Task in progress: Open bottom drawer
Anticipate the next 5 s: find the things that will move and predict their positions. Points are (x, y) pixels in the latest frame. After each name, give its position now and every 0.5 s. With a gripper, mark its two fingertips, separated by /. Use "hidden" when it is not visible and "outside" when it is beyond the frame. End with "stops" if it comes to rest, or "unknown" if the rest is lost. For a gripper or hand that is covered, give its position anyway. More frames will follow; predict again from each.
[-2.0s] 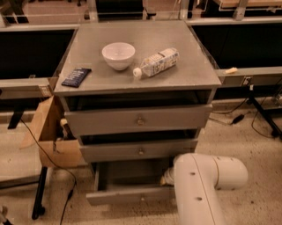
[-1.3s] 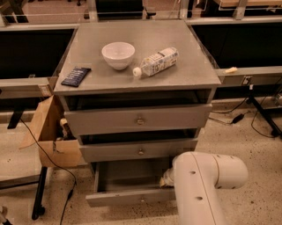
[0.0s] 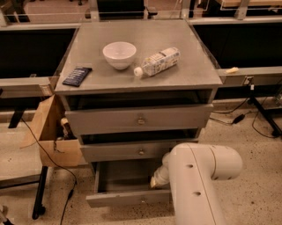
grey wooden drawer with small knob: (142, 180) (142, 182) (141, 183) (141, 183) (141, 184) stops
white robot gripper with yellow fingers: (151, 187)/(154, 188) (150, 190)/(153, 191) (150, 191)/(153, 192) (151, 192)/(154, 193) (152, 193)/(155, 194) (155, 194)/(158, 195) (158, 195)/(160, 196) (161, 192)/(163, 194) (163, 189)/(166, 191) (164, 189)/(167, 191) (162, 193)/(164, 195)

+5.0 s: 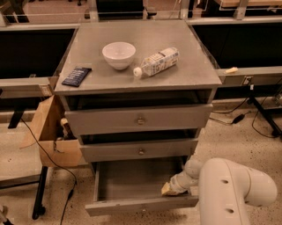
white robot gripper with yellow fingers: (162, 193)/(164, 195) (162, 195)/(165, 196) (163, 196)/(165, 197) (163, 196)/(166, 197) (163, 196)/(166, 197) (164, 196)/(166, 197) (165, 196)/(167, 197) (167, 195)/(169, 197) (168, 195)/(171, 196) (174, 190)/(176, 193) (183, 187)/(184, 190)

